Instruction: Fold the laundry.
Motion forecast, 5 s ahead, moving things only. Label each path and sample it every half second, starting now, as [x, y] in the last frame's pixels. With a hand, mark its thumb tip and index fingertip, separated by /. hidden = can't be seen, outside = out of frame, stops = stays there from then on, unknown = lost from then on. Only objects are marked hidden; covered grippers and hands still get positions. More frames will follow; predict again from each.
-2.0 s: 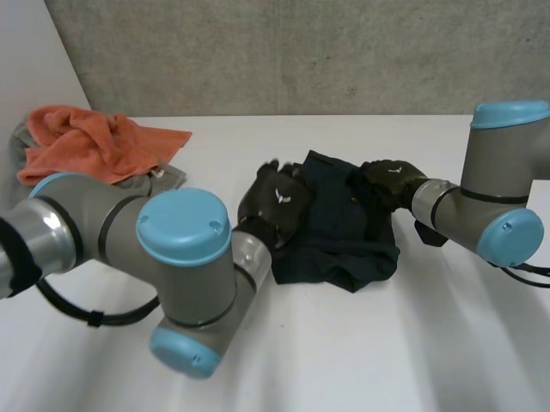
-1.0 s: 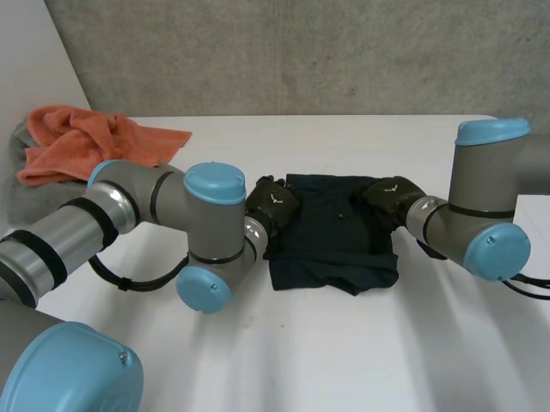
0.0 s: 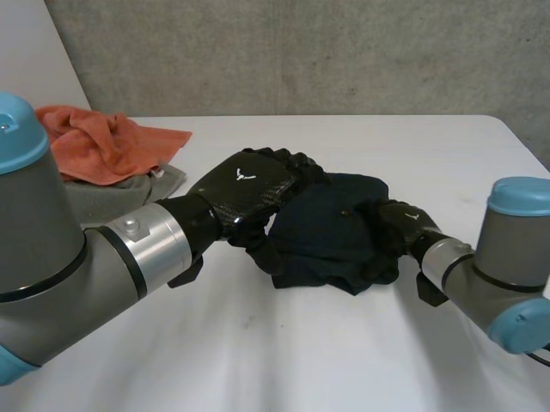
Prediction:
dark navy towel: [333, 231] [359, 209] [460, 184] [526, 187] [526, 191] stops
orange towel: [96, 146] [96, 146] [96, 146] [96, 146] [96, 146] [96, 146] [98, 145] [108, 124] [241, 236] [274, 265] [274, 265]
left robot hand: [277, 270]/[328, 181] [275, 266]/[327, 178] [279, 264]/[333, 179] [300, 260]/[354, 176] [277, 229]/[322, 143] [155, 187]/[183, 116] [83, 171]/[96, 124] [99, 108]/[108, 75] [266, 222]/[290, 141] [236, 251]/[263, 172] [182, 250]/[209, 181]
right robot hand: [370, 271]/[357, 208] [400, 221]/[394, 178] [507, 182]/[501, 159] outside outside [370, 227]/[330, 155] [377, 248]/[339, 179] [389, 265]/[352, 195] [413, 235]/[384, 162] [389, 285]/[355, 216] [366, 330]/[327, 264]

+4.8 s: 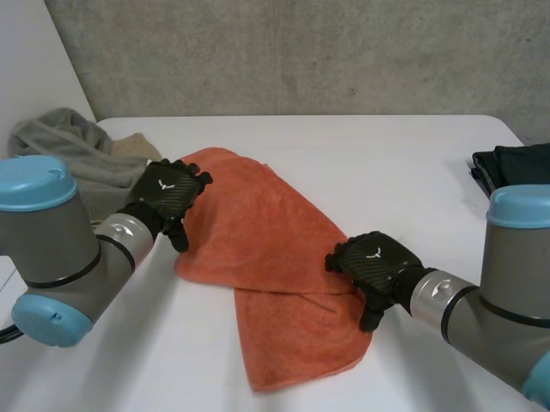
orange towel: [274, 265] [275, 264] [276, 262] [281, 256] [378, 206] [374, 223] [371, 233] stops
left robot hand: [182, 248]/[210, 179] [181, 254]/[208, 184] [180, 258]/[207, 187] [180, 256]/[207, 184] [167, 227]/[189, 155] [206, 225]/[233, 170] [232, 222]/[258, 181] [233, 220]/[258, 181] [229, 223]/[259, 177] [231, 219]/[259, 173] [232, 210]/[255, 177]
right robot hand: [366, 328]/[328, 263] [367, 332]/[325, 266] [369, 328]/[327, 265] [376, 283]/[348, 242] [491, 128]/[477, 106] [457, 193]/[431, 142] [437, 243]/[402, 175] [435, 263]/[401, 195] [434, 271]/[399, 202] [433, 276]/[399, 207] [433, 278]/[399, 209]

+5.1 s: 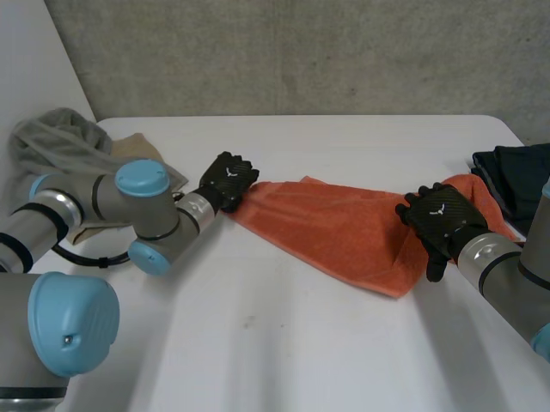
orange towel: [370, 233] [361, 232] [336, 206] [320, 242] [317, 276] [318, 278] [317, 277] [316, 276] stops
left robot hand: [232, 209]/[254, 178] [203, 198]/[222, 168] [172, 150]/[187, 119] [161, 159]/[170, 133] [150, 196]/[156, 176] [144, 211]/[149, 192] [146, 214]/[150, 196] [146, 217]/[150, 199] [147, 219]/[151, 201] [151, 221]/[155, 202] [157, 221]/[162, 202]
right robot hand: [433, 278]/[399, 209] [431, 320]/[399, 250] [452, 201]/[433, 160] [398, 187]/[373, 149] [366, 298]/[336, 230] [374, 370]/[348, 292] [387, 365]/[364, 296] [407, 342]/[388, 283] [427, 320]/[412, 269] [448, 298]/[433, 251] [470, 277]/[452, 231]

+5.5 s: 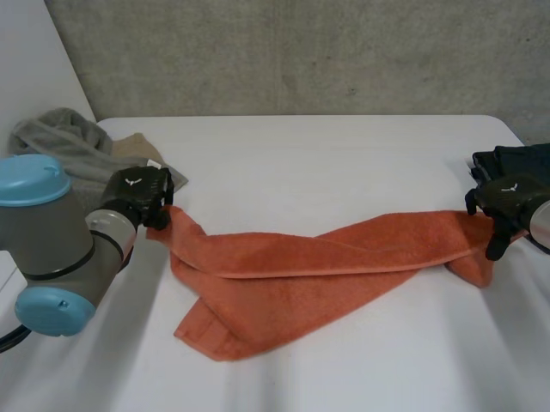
orange towel: [314, 272] [308, 108] [293, 118] [290, 214] [301, 247] [304, 239] [302, 233] stops
left robot hand: [163, 221]/[169, 202] outside [138, 172]/[141, 153] [112, 239]/[123, 215] [93, 268]/[108, 241] [119, 221]/[128, 198] [147, 214]/[161, 165] [149, 216]/[167, 160] [142, 199]/[157, 146] [162, 211]/[182, 152] [176, 225]/[205, 168]
right robot hand: [492, 257]/[471, 210] outside [441, 167]/[430, 144] [474, 240]/[450, 214] [494, 269]/[464, 243] [463, 221]/[441, 194] [448, 197]/[428, 150] [446, 213]/[420, 156] [447, 227]/[419, 171] [442, 227]/[413, 173] [429, 221]/[400, 169]

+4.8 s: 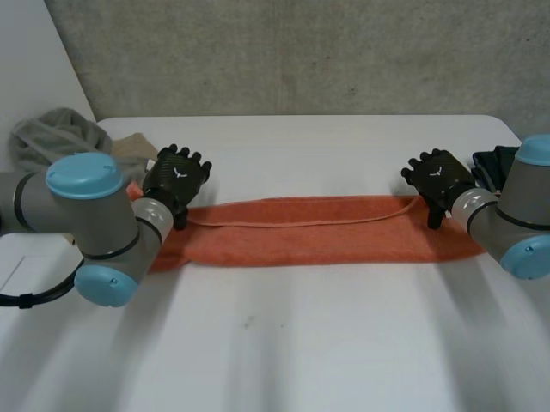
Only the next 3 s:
orange towel: [302, 233] [302, 232] [304, 229] [305, 226] [309, 228] [343, 235] [328, 237]
left robot hand: [180, 227]/[208, 167] [175, 212]/[198, 160] [164, 213]/[186, 157] [150, 224]/[173, 159] [155, 235]/[176, 168] [148, 231]/[169, 160] [136, 233]/[155, 157]
right robot hand: [433, 226]/[404, 173] [427, 212]/[400, 161] [442, 220]/[418, 168] [463, 237]/[444, 184] [474, 247]/[463, 214] [513, 208]/[500, 184] [359, 218]/[336, 194]

